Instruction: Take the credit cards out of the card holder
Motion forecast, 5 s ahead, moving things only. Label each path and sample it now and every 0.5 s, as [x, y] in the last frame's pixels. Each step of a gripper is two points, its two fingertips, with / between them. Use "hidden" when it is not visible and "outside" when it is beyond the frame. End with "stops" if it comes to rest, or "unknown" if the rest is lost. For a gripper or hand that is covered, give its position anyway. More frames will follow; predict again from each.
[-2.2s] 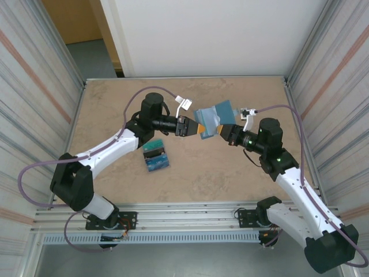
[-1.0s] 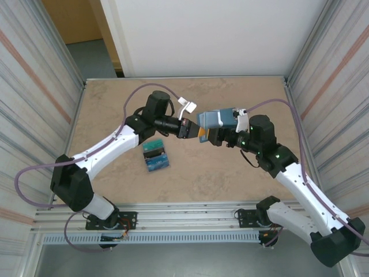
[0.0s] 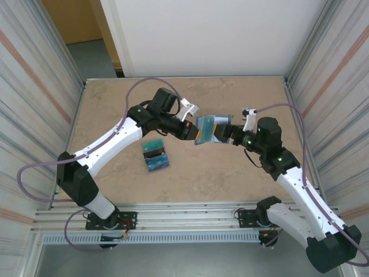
blue card holder: [213, 129] [213, 128] [212, 128] [212, 133] [211, 146] [205, 154] [201, 159] [205, 164] stops
teal VIP card: [207, 129] [207, 128] [206, 128] [204, 134] [203, 148] [198, 157] [194, 162] [199, 164] stops
robot's left gripper: [200, 135]/[200, 136] [199, 134]/[199, 134] [199, 135]/[200, 135] [194, 140]/[200, 141] [185, 147]/[197, 148] [175, 141]/[192, 143] [173, 143]/[190, 145] [171, 143]/[189, 146] [181, 152]/[197, 158] [187, 159]/[199, 165] [186, 159]/[196, 163]
robot's right gripper: [215, 125]/[230, 126] [217, 126]/[226, 127] [218, 128]/[219, 128] [220, 134]/[221, 134] [216, 146]/[217, 146] [209, 152]/[210, 153] [204, 156]/[205, 157] [209, 159]/[217, 163] [222, 160]/[230, 164] [231, 150]/[238, 153] [211, 154]/[216, 156]

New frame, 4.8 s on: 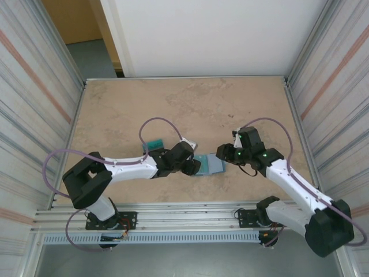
robot's right gripper: [218, 152]/[224, 154] [206, 155]/[210, 156] [207, 158]/[210, 160] [207, 162]/[210, 163] [206, 161]/[207, 161] [205, 162]/[207, 163] [207, 162]/[207, 162] [214, 162]/[214, 162] [214, 162]/[214, 162] [213, 161]/[213, 161] [211, 158]/[212, 159]

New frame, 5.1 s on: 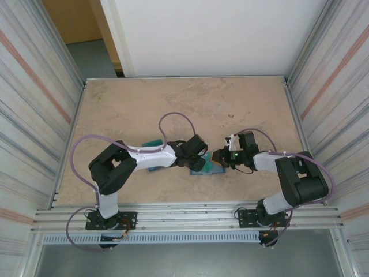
teal VIP card: [207, 163] [208, 162] [212, 155] [204, 152] [199, 153] [198, 153] [192, 144] [187, 131] [188, 126] stops
robot's left gripper: [193, 159]/[201, 164] [194, 159]/[203, 164] [190, 151]/[202, 157] [185, 133]/[196, 141] [192, 142]/[196, 149] [194, 150]/[195, 150] [187, 143]/[187, 143] [181, 130]/[181, 130] [181, 126]/[182, 126] stops
robot's right gripper: [210, 158]/[212, 159] [210, 160]/[210, 160] [215, 152]/[216, 152] [207, 149]/[207, 149] [200, 151]/[200, 151] [200, 152]/[200, 151] [211, 141]/[217, 137] [206, 140]/[213, 138] [197, 137]/[203, 132] [195, 136]/[200, 132] [192, 132]/[194, 130]

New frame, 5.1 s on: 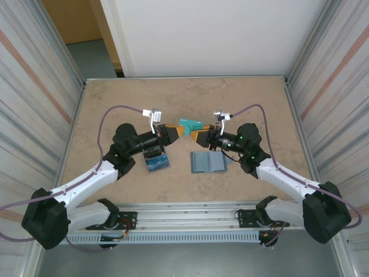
teal VIP card: [191, 127] [192, 127] [192, 133] [191, 140] [190, 146] [176, 143] [161, 139] [154, 142] stops
robot's left gripper: [183, 128]/[183, 128] [180, 126]/[184, 130] [173, 115]/[181, 130] [186, 133]/[189, 143] [190, 139]/[191, 144] [187, 140]/[187, 141] [162, 135]/[162, 136] [155, 136]/[155, 136] [154, 139]/[154, 139] [155, 142]/[155, 142] [158, 139]/[158, 139]
robot's right gripper: [192, 132]/[193, 129] [194, 130]/[194, 130] [197, 137]/[197, 137] [194, 145]/[194, 145] [193, 148]/[193, 147] [192, 150]/[195, 144] [194, 147]/[204, 135] [205, 136]/[221, 127] stops

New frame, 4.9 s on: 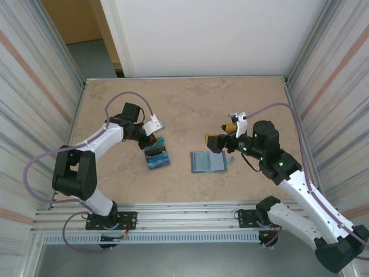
teal VIP card: [154, 143] [159, 134] [163, 126] stops
black tray with cards: [156, 154] [161, 144] [165, 137] stops
robot's left gripper: [157, 140]/[157, 141] [163, 131]/[163, 132] [167, 124]/[167, 125] [162, 120]/[165, 125] [149, 111]/[160, 122] [135, 117]/[155, 126] [128, 122]/[149, 124] [126, 129]/[146, 128] stops
robot's right gripper: [207, 134]/[223, 126] [208, 133]/[224, 126] [208, 134]/[224, 126] [208, 134]/[224, 127] [217, 128]/[236, 125] [218, 133]/[238, 134] [207, 150]/[223, 148] [197, 161]/[209, 158] [195, 164]/[207, 161] [196, 164]/[205, 162] [195, 166]/[201, 165]

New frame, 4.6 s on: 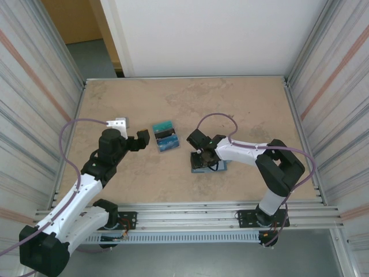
robot's left gripper: [125, 131]/[145, 130] [125, 131]/[145, 130] [126, 128]/[146, 127] [128, 128]/[148, 128] [144, 132]/[165, 136] [161, 139]/[181, 146] [171, 146]/[190, 152] [176, 152]/[195, 157] [177, 155]/[196, 160] [175, 157]/[194, 163] [176, 157]/[194, 163]
robot's right gripper: [196, 164]/[204, 162] [195, 165]/[200, 165] [200, 164]/[207, 163] [207, 157]/[214, 157] [221, 158]/[227, 159] [222, 158]/[228, 158] [223, 151]/[230, 152] [212, 158]/[216, 159] [208, 161]/[211, 161] [207, 161]/[210, 162] [206, 162]/[208, 163]

